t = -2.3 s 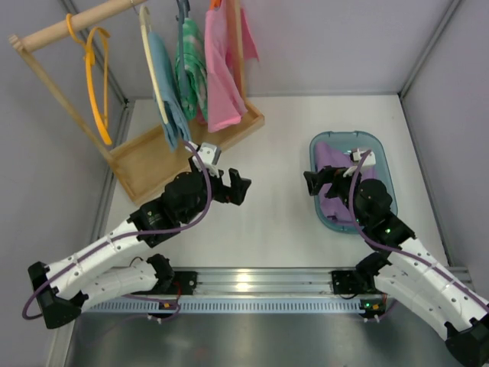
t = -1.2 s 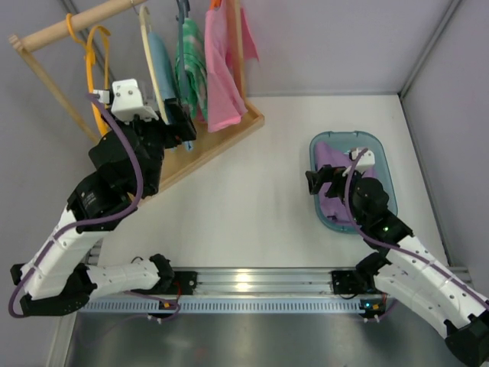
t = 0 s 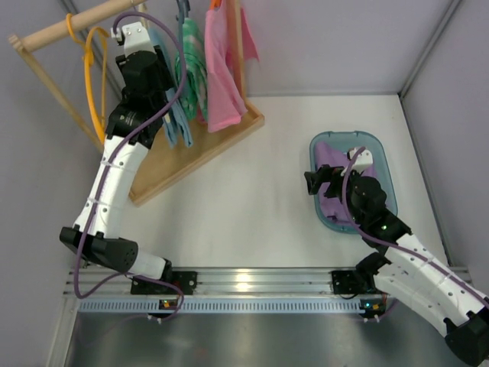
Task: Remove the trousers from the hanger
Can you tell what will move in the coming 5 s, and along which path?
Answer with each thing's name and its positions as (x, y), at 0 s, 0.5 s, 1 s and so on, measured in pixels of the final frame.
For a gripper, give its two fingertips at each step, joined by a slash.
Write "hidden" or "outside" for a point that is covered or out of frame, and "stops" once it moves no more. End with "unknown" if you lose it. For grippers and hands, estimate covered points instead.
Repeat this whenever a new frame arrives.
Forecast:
blue trousers: (169, 92) (169, 92) (167, 87) (166, 87) (166, 91) (164, 88) (160, 92) (161, 97) (164, 104) (168, 129) (171, 162)
cream hanger: (153, 61) (153, 61) (151, 56) (149, 56) (150, 59) (144, 57) (136, 61) (136, 67) (138, 73) (144, 96) (148, 131)
robot's left gripper: (139, 73)/(157, 67) (140, 71)/(158, 66) (144, 70)/(153, 68) (148, 70)/(152, 69) (145, 71)/(150, 70) (139, 66)/(144, 65) (132, 73)/(137, 72) (133, 82)/(138, 82) (139, 86)/(144, 86) (140, 114)/(145, 114) (146, 151)/(150, 151)
robot's right gripper: (306, 172)/(331, 170) (305, 173)/(330, 170) (305, 173)/(330, 171) (305, 173)/(330, 171) (305, 173)/(330, 171) (305, 173)/(330, 171) (305, 173)/(330, 171) (306, 173)/(332, 171) (306, 174)/(331, 172) (304, 174)/(329, 171) (289, 170)/(310, 162)

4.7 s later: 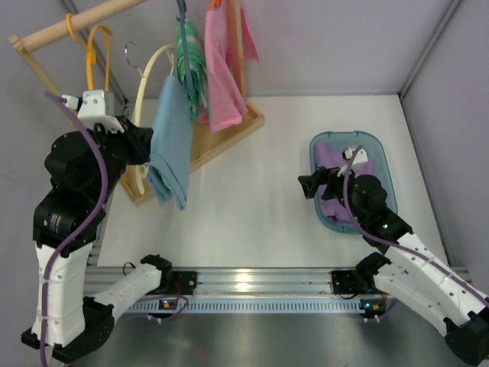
blue trousers: (170, 143) (172, 179) (178, 197) (198, 204) (210, 178) (224, 159) (244, 163) (231, 158) (243, 155) (257, 146) (284, 138)
cream hanger: (147, 110) (149, 149) (158, 172) (177, 171) (199, 141) (215, 122) (232, 125) (227, 117) (230, 119) (237, 113) (248, 108)
robot's left gripper: (146, 130)/(150, 130) (148, 172)/(152, 172) (158, 200)/(161, 201) (173, 205)/(175, 206) (195, 156)/(197, 156) (227, 135)/(230, 135) (234, 135)/(237, 136) (230, 134)/(232, 134) (227, 137)/(229, 137) (222, 132)/(225, 132) (224, 127)/(227, 127)
robot's right gripper: (299, 176)/(323, 172) (265, 172)/(285, 158) (269, 167)/(292, 152) (270, 171)/(293, 156) (249, 193)/(270, 165) (217, 197)/(246, 173) (217, 171)/(247, 155) (221, 171)/(239, 161) (242, 157)/(243, 156) (265, 128)/(266, 128) (309, 113)/(310, 112)

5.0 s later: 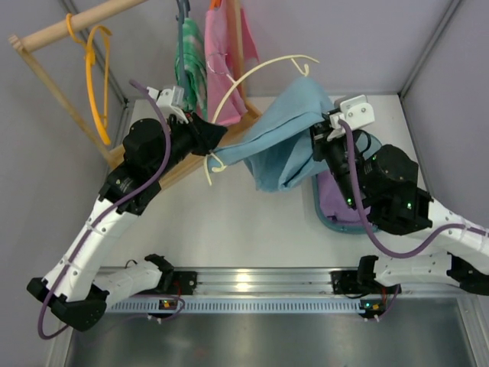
blue trousers: (287, 136) (252, 160) (237, 162) (233, 163) (234, 164) (236, 161) (232, 163) (228, 161) (238, 154) (265, 129) (302, 105)
cream hanger: (249, 107) (237, 124) (226, 128) (221, 130) (219, 130) (219, 129) (217, 130) (214, 132) (223, 126) (237, 107) (248, 91)
robot's left gripper: (223, 127)/(226, 127) (223, 138)/(226, 138) (217, 137)/(220, 137) (214, 139)/(217, 139) (211, 140)/(214, 140) (209, 139)/(212, 139) (208, 140)/(211, 140) (207, 141)/(210, 141) (209, 141)/(212, 141) (213, 127)/(216, 127) (215, 126)/(218, 126)
robot's right gripper: (311, 113)/(312, 112) (244, 138)/(245, 137) (215, 163)/(238, 144) (214, 175)/(236, 157) (218, 172)/(235, 162) (225, 166)/(234, 160) (225, 173)/(238, 162) (222, 173)/(234, 164) (240, 158)/(241, 158) (273, 113)/(274, 112) (351, 79)/(353, 80)

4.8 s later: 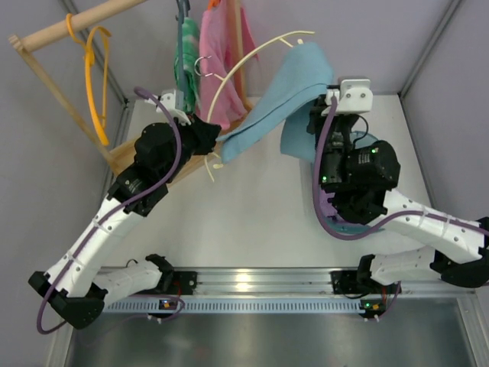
blue trousers: (296, 105) (319, 124) (346, 153) (354, 157) (358, 158) (363, 158) (344, 159) (331, 161) (322, 162) stops
cream hanger: (247, 91) (246, 100) (244, 113) (246, 114) (249, 115) (251, 116) (254, 108) (256, 96) (221, 89) (96, 91) (130, 90)
robot's left gripper: (216, 126)/(218, 126) (213, 128)/(216, 128) (215, 133)/(218, 133) (216, 134)/(219, 134) (217, 135)/(220, 135) (221, 137)/(224, 137) (216, 137)/(219, 137) (217, 124)/(220, 125) (182, 125)/(185, 126) (79, 138)/(83, 137) (112, 125)/(116, 124)
robot's right gripper: (325, 83)/(327, 83) (410, 72)/(413, 73) (376, 121)/(378, 121) (378, 123)/(380, 123) (411, 120)/(413, 121) (376, 124)/(378, 123) (332, 141)/(344, 136) (345, 125)/(377, 126) (321, 163)/(342, 163) (316, 156)/(340, 157) (313, 158)/(337, 158)

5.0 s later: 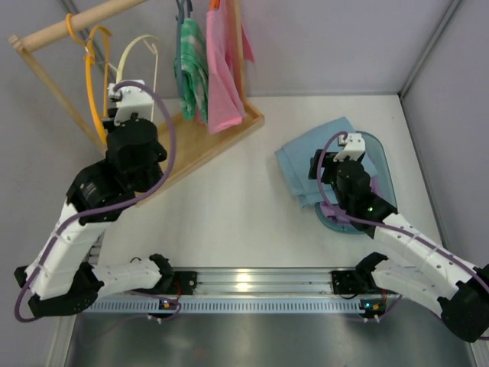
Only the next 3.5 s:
cream hanger: (133, 89) (163, 77) (162, 61) (149, 58) (139, 55) (133, 66) (143, 68) (136, 67)
robot's left gripper: (115, 124)/(119, 124) (148, 98)/(152, 98) (149, 71)/(152, 71) (121, 67)/(124, 67) (133, 77)/(136, 78) (133, 83)/(164, 84) (172, 144)/(212, 151) (207, 160)/(249, 174)
robot's right gripper: (313, 158)/(337, 158) (311, 159)/(335, 159) (309, 160)/(332, 160) (307, 160)/(330, 159) (306, 162)/(330, 161) (303, 164)/(330, 163) (336, 154)/(362, 162) (333, 164)/(357, 171)

